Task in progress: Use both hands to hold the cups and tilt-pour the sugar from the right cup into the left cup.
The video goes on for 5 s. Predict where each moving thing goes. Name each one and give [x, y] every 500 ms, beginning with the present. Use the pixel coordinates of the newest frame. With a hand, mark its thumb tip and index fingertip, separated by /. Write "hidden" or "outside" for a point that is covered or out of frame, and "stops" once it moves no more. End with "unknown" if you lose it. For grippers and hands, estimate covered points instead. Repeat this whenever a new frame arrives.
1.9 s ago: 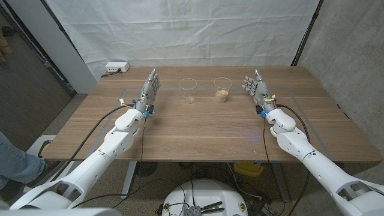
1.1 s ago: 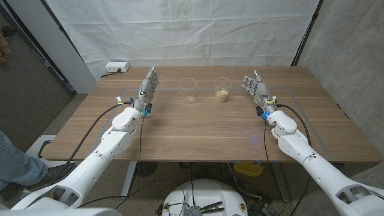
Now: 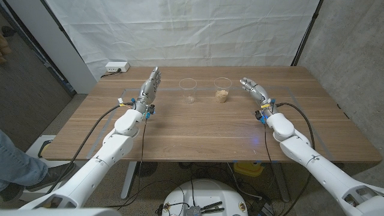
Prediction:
right robot hand: [241, 80]/[244, 78] [233, 84]/[242, 77] [230, 87]/[242, 77] [228, 89]/[241, 78] [224, 91]/[237, 81] [220, 92]/[233, 82] [218, 91]/[231, 82] [217, 91]/[229, 81] [216, 91]/[228, 82] [216, 91]/[226, 83] [216, 91]/[225, 84]

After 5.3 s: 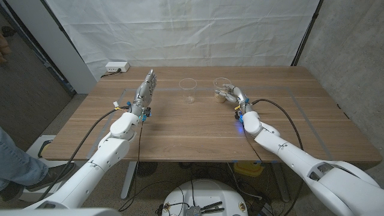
left robot hand: [152, 70]/[154, 73] [156, 72]/[154, 73] [161, 75]/[154, 72] [166, 79]/[155, 73] [172, 84]/[158, 75] [177, 88]/[163, 77] [182, 92]/[168, 79] [187, 94]/[172, 80] [191, 95]/[177, 81] [194, 95]/[180, 80] [196, 94]/[183, 80]

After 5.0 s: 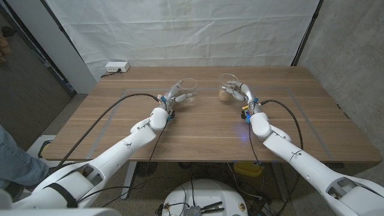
clear plastic cup: [188, 90] [189, 90] [189, 89] [188, 87] [185, 86] [182, 85] [181, 85] [181, 84] [180, 84] [183, 84] [187, 82]
clear plastic cup: [227, 86] [227, 86] [227, 85] [227, 85] [228, 81] [228, 77] [225, 71] [220, 67] [215, 64] [211, 62] [209, 61]
brown sugar pieces: [225, 94] [226, 94] [225, 93] [225, 93] [226, 89] [226, 85] [224, 79] [220, 74] [216, 70] [214, 67] [212, 65]
left robot hand: [196, 94]/[183, 80] [197, 94]/[185, 80] [196, 92]/[186, 81] [195, 90]/[186, 81] [192, 89]/[184, 80] [188, 88]/[181, 80] [187, 88]/[180, 79] [187, 87]/[180, 79] [186, 87]/[178, 79] [189, 87]/[182, 78] [193, 86]/[186, 76]
right robot hand: [221, 88]/[227, 82] [222, 87]/[227, 82] [222, 86]/[227, 81] [221, 85]/[227, 81] [222, 83]/[228, 77] [222, 79]/[228, 72] [220, 74]/[227, 66] [214, 72]/[223, 63] [209, 71]/[219, 59] [206, 69]/[215, 57] [203, 68]/[212, 56]

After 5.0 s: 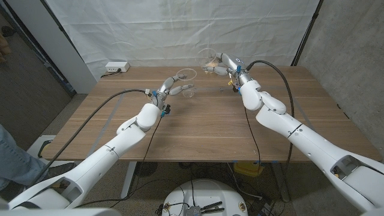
clear plastic cup: [209, 61] [206, 60] [206, 60] [206, 59] [204, 58] [202, 57] stops
brown sugar pieces: [212, 65] [210, 64] [211, 64] [212, 64] [210, 63] [208, 62] [205, 61] stops
right robot hand: [203, 68]/[212, 56] [201, 68]/[209, 55] [202, 68]/[209, 55] [203, 69]/[209, 54] [202, 67]/[206, 52] [200, 66]/[203, 50] [198, 66]/[200, 49] stops

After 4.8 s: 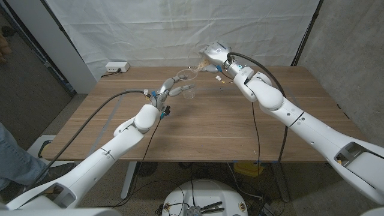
brown sugar pieces: [204, 64] [203, 64] [203, 65] [203, 66] [203, 67] [201, 68] [199, 70] [197, 73] [196, 77] [194, 81] [191, 89]

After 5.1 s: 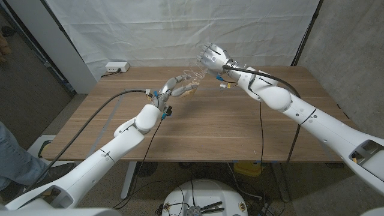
clear plastic cup: [191, 83] [191, 83] [192, 82] [192, 82] [189, 82] [187, 83] [185, 85] [183, 86] [184, 90] [185, 93] [186, 94]
clear plastic cup: [202, 61] [201, 61] [200, 56] [201, 55] [206, 55] [215, 63] [224, 70] [232, 77] [233, 81] stops
brown sugar pieces: [190, 90] [190, 89] [191, 88] [191, 88] [187, 89] [186, 90] [184, 91] [183, 92] [184, 97] [185, 100] [185, 101]
left robot hand: [198, 86]/[190, 77] [198, 85]/[190, 76] [199, 83]/[191, 76] [199, 83]/[190, 76] [196, 83]/[187, 76] [194, 84]/[185, 77] [192, 86]/[183, 78] [190, 88]/[181, 79] [191, 91]/[181, 83] [192, 94]/[182, 87] [193, 95]/[182, 88]
right robot hand: [205, 71]/[198, 57] [205, 71]/[197, 58] [203, 67]/[197, 52] [205, 65]/[199, 48] [207, 65]/[206, 46] [214, 69]/[215, 55] [220, 74]/[224, 64] [227, 78]/[232, 73] [228, 81]/[233, 77] stops

